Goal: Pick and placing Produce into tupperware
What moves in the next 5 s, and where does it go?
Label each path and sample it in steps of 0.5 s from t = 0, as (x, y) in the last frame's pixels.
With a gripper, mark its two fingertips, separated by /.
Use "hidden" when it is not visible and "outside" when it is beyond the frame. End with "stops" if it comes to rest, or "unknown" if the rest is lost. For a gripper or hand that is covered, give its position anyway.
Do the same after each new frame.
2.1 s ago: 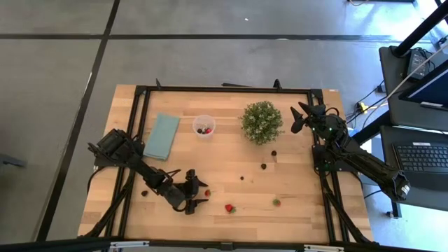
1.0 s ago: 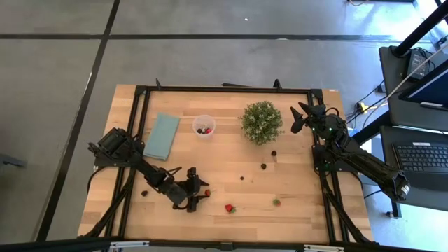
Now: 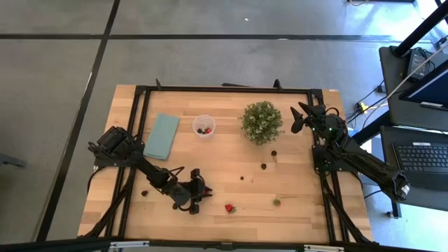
small red strawberry: (207, 193) (206, 193) (206, 193) (208, 185) (206, 183) (204, 180) stops
robot's left gripper: (211, 191)/(211, 195) (211, 193)/(211, 193) (211, 193)/(211, 193) (215, 182)/(215, 182) (217, 166)/(217, 166) (208, 173)/(208, 174) (204, 171)/(199, 182) (204, 170)/(199, 183) (204, 174)/(199, 186) (207, 177)/(202, 188) (206, 178)/(203, 186)

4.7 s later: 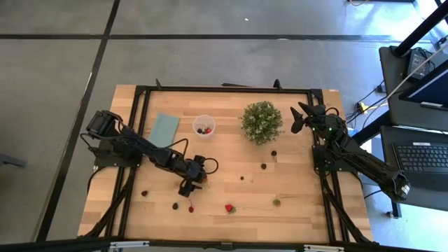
small red strawberry: (204, 180) (204, 180) (206, 181) (230, 164) (236, 160) (237, 160) (237, 160) (237, 160) (237, 160) hidden hidden
robot's left gripper: (207, 177)/(202, 188) (206, 179)/(204, 185) (207, 178)/(206, 181) (209, 175)/(209, 175) (219, 168)/(219, 168) (226, 138)/(226, 139) (216, 109)/(217, 112) (212, 105)/(213, 109) (190, 103)/(191, 108) (185, 109)/(187, 114) (185, 111)/(186, 115)
robot's right gripper: (291, 108)/(298, 103) (291, 107)/(298, 103) (291, 107)/(298, 103) (291, 107)/(298, 103) (291, 107)/(298, 103) (299, 99)/(305, 92) (283, 97)/(286, 85) (247, 111)/(245, 97) (224, 136)/(220, 124) (221, 149)/(218, 139) (231, 166)/(227, 159)

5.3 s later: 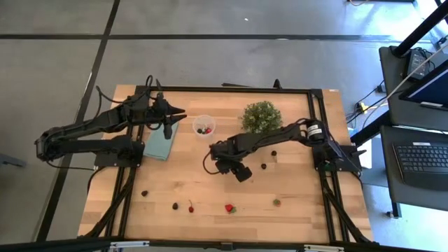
robot's left gripper: (185, 111)/(186, 115) (185, 112)/(186, 114) (185, 112)/(186, 114) (186, 113)/(186, 113) (185, 113)/(186, 113) (186, 110)/(186, 112) (177, 104)/(178, 108) (174, 103)/(175, 108) stops
robot's right gripper: (232, 171)/(228, 164) (234, 167)/(230, 160) (236, 167)/(232, 161) (234, 165)/(232, 163) (232, 162)/(232, 162) (200, 117)/(200, 117) (188, 115)/(188, 115) (197, 126)/(197, 126) (200, 125)/(200, 124) (200, 126)/(200, 123) (202, 126)/(201, 115)

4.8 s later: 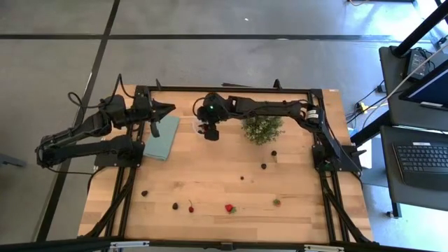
robot's right gripper: (199, 126)/(199, 117) (207, 128)/(207, 116) (233, 128)/(235, 115) (250, 142)/(254, 128) (260, 180)/(265, 168) (273, 204)/(275, 191) (273, 208)/(274, 195) (275, 210)/(276, 198) (275, 207)/(276, 199) (275, 205)/(276, 200) (276, 203)/(276, 202)

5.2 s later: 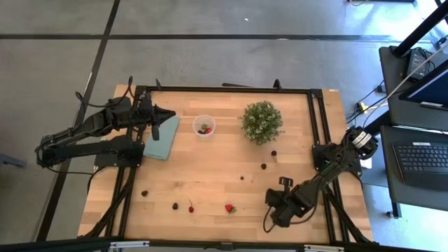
robot's left gripper: (175, 113)/(175, 113) (175, 112)/(176, 113) (175, 112)/(176, 114) (174, 110)/(175, 113) (174, 110)/(175, 114) (174, 109)/(175, 114) (174, 110)/(175, 114) (174, 110)/(175, 113) (175, 108)/(175, 110) (178, 119)/(178, 122) (179, 120)/(179, 125)
robot's right gripper: (275, 202)/(275, 201) (251, 166)/(251, 166) (205, 118)/(205, 118) (197, 124)/(197, 124) (202, 123)/(202, 123) (202, 124)/(202, 120) (196, 111)/(197, 102) (231, 110)/(233, 100) (248, 147)/(250, 138) (247, 184)/(246, 174) (242, 194)/(240, 178)

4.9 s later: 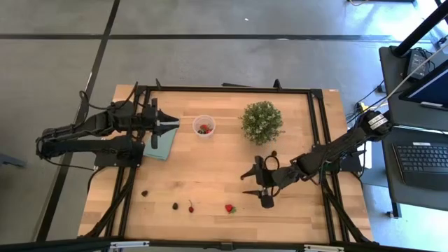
large red strawberry: (230, 209) (230, 209) (230, 209) (230, 209) (229, 207) (227, 200) (221, 170) (212, 115) (206, 110) (205, 117) hidden
robot's right gripper: (242, 192)/(241, 177) (238, 201)/(236, 184) (228, 221)/(222, 205) (231, 218)/(226, 203) (229, 215)/(225, 202) (227, 209)/(226, 203) (212, 176)/(212, 170) (206, 115)/(208, 108) (203, 113)/(205, 108) (203, 125)/(205, 120) (204, 126)/(206, 121)

